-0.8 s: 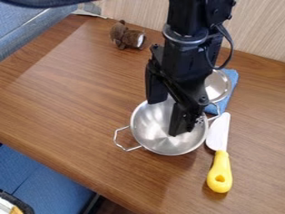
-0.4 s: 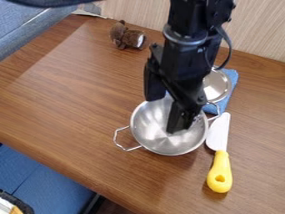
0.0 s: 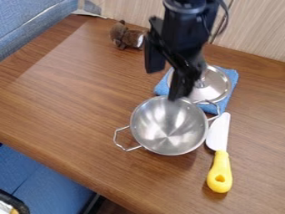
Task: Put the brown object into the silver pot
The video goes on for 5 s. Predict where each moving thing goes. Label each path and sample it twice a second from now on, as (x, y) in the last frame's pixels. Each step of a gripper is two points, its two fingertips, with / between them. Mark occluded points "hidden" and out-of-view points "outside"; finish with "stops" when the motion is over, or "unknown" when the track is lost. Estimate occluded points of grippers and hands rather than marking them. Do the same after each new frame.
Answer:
brown plush bear: (127, 36) (127, 36) (127, 36) (128, 36) (128, 36) (128, 37) (128, 34) (129, 34) (149, 61) (168, 88) (171, 120)
black robot gripper: (154, 71)/(178, 98) (137, 52)/(161, 73) (120, 33)/(145, 47) (113, 27)/(135, 38) (114, 29)/(130, 39) (114, 32)/(125, 40) (113, 31)/(121, 38) (114, 29)/(123, 38) (132, 53)/(141, 66) (149, 77)/(159, 93) (152, 104)/(162, 122)

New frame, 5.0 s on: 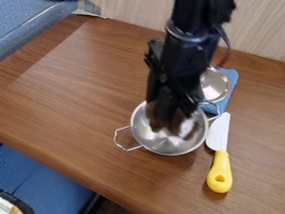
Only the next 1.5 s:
brown plush bear: (171, 120) (164, 125) (165, 127) (166, 127)
black robot gripper: (152, 104)/(162, 122) (156, 103)/(173, 127) (158, 90)/(179, 120) (158, 64)/(183, 92)

